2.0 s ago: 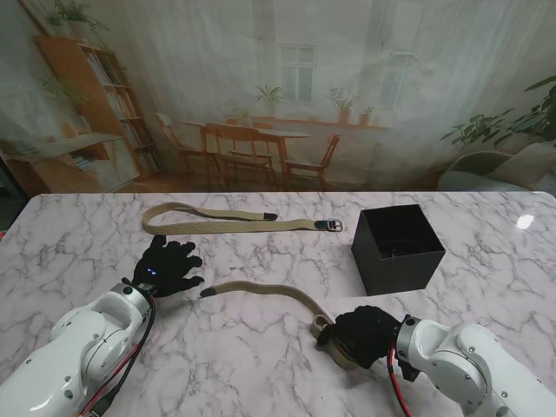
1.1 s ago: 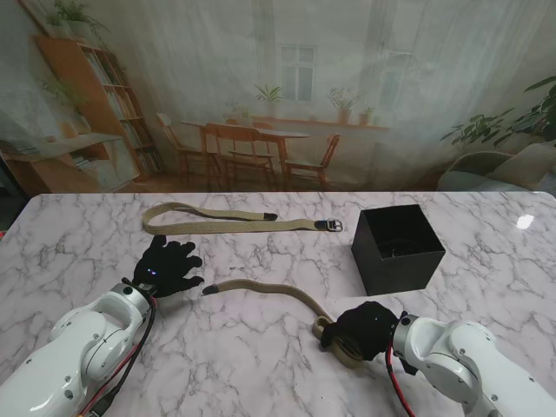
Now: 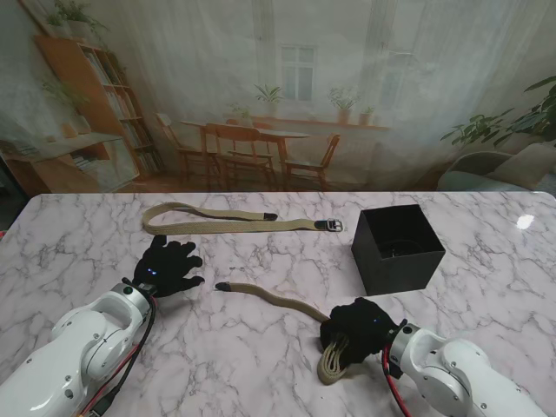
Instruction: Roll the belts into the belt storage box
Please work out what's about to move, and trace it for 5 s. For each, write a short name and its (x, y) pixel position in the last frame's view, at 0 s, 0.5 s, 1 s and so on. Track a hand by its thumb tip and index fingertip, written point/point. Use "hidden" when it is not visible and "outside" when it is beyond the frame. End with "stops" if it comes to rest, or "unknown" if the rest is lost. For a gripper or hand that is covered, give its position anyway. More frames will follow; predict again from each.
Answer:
khaki woven belt: (308, 328) (311, 332) stops
left robot hand: (203, 281)/(201, 263) (203, 281)/(202, 263) (203, 281)/(202, 263) (204, 281)/(202, 263) (204, 281)/(202, 263) (204, 281)/(202, 263) (204, 280)/(202, 263) (203, 280)/(201, 263) (206, 281)/(204, 264) (211, 284)/(211, 264) (211, 283)/(212, 262)
right robot hand: (342, 364)/(325, 344) (335, 361)/(328, 336) (332, 357)/(327, 328) (331, 356)/(327, 328) (331, 355)/(328, 327) (330, 354)/(328, 326) (330, 351)/(328, 319) (330, 348)/(327, 311) (335, 363)/(333, 308) (331, 369)/(331, 310) (331, 368)/(334, 308)

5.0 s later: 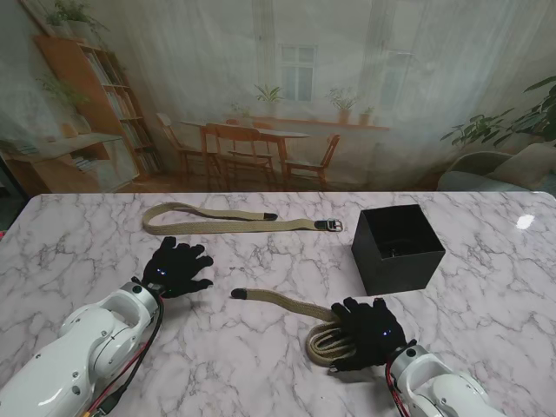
khaki woven belt: (314, 331) (314, 330) (311, 331) (311, 331) (308, 330) (304, 326) (301, 322) (304, 323) (304, 331) (300, 334) (297, 334)
left robot hand: (211, 283)/(212, 262) (213, 286)/(214, 265) (220, 292)/(221, 272) (242, 303)/(254, 274) (241, 305)/(247, 289) (246, 326)/(252, 311) (256, 349)/(262, 334) (276, 354)/(277, 339) (272, 347)/(276, 339) (253, 328)/(274, 321) (254, 342)/(269, 331)
right robot hand: (331, 368)/(334, 308) (331, 366)/(334, 312) (327, 355)/(331, 318) (326, 351)/(328, 318) (322, 350)/(325, 317) (317, 344)/(321, 312) (311, 336)/(317, 307) (307, 338)/(313, 307) stops

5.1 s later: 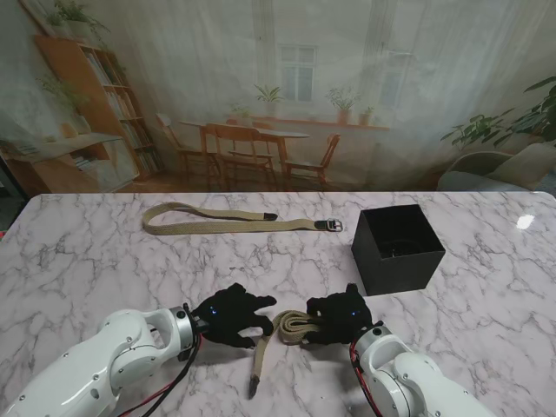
left robot hand: (255, 346)/(268, 334) (257, 347)/(278, 332) (260, 354)/(268, 346) (268, 350)/(276, 339) (275, 347)/(282, 334) (272, 347)/(280, 334) (271, 349)/(279, 336) (274, 347)/(281, 334) (277, 344)/(284, 330) stops
right robot hand: (303, 340)/(309, 308) (302, 340)/(308, 308) (301, 340)/(308, 308) (299, 340)/(307, 309) (298, 341)/(305, 310) (299, 347)/(302, 311) (303, 350)/(305, 311) (300, 354)/(310, 308) (290, 362)/(314, 303) (285, 363)/(306, 303) (290, 358)/(303, 304)

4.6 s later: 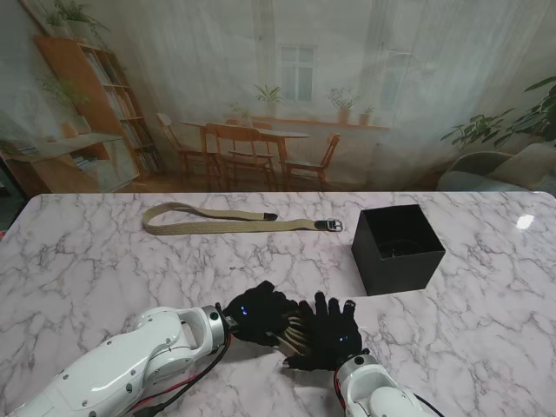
khaki woven belt: (300, 334) (300, 333) (299, 331) (298, 329) (306, 320) (335, 282) (381, 230) (403, 217) (395, 226) (390, 233) (388, 235)
left robot hand: (278, 343)/(286, 328) (276, 345)/(283, 328) (273, 342)/(280, 322) (257, 320)/(264, 294) (220, 287)/(222, 261) (202, 281)/(202, 258) (193, 279)/(192, 257) stops
right robot hand: (284, 363)/(303, 303) (292, 357)/(303, 304) (298, 351)/(303, 306) (301, 348)/(306, 309) (310, 339)/(315, 298) (340, 302)/(343, 262) (388, 250)/(388, 212) (411, 235)/(405, 199) (399, 244)/(393, 209) (393, 249)/(387, 216) (397, 247)/(388, 216)

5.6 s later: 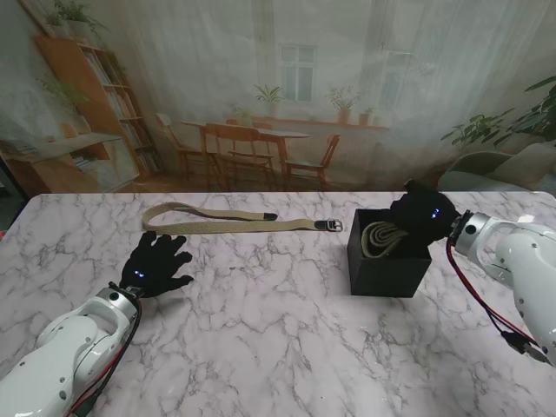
khaki woven belt: (386, 238) (383, 243) (380, 248) stops
khaki woven belt: (231, 221) (231, 221) (231, 221) (231, 221) (231, 221) (231, 221) (231, 221) (231, 221) (231, 221) (229, 225) (224, 233)
left robot hand: (193, 279)/(191, 258) (194, 279)/(192, 258) (194, 280)/(193, 258) (193, 279)/(193, 257) (187, 265)/(186, 244) (176, 246)/(174, 226) (170, 240)/(172, 215) (167, 242)/(170, 214) (167, 248)/(168, 219) (156, 248)/(162, 229) (147, 255)/(156, 241)
right robot hand: (400, 246)/(388, 216) (407, 240)/(389, 212) (413, 233)/(389, 207) (415, 225)/(392, 195) (389, 251)/(372, 215) (370, 270)/(362, 232) (370, 277)/(365, 238) stops

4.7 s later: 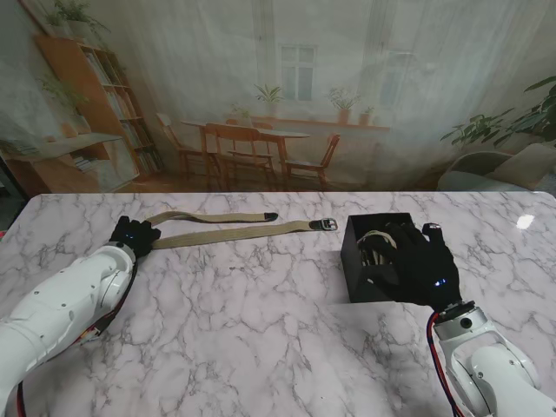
khaki woven belt: (228, 228) (221, 238) (220, 249) (233, 253) (251, 259) (259, 264) (257, 273) (257, 287) (260, 305) stops
left robot hand: (151, 248)/(159, 234) (143, 263)/(154, 250) (146, 278)/(158, 266) (170, 282)/(183, 270) (203, 290)/(216, 280) (222, 294)/(235, 284) (214, 292)/(227, 282) (197, 290)/(209, 279) (185, 296)/(197, 281) (213, 317)/(225, 290) (242, 342)/(262, 302)
right robot hand: (368, 280)/(366, 241) (365, 281)/(361, 243) (343, 293)/(339, 254) (299, 311)/(294, 264) (264, 317)/(256, 269) (252, 320)/(244, 280) (255, 326)/(255, 295) (265, 337)/(269, 311) (281, 348)/(286, 325) (280, 349)/(286, 326) (279, 343)/(285, 321)

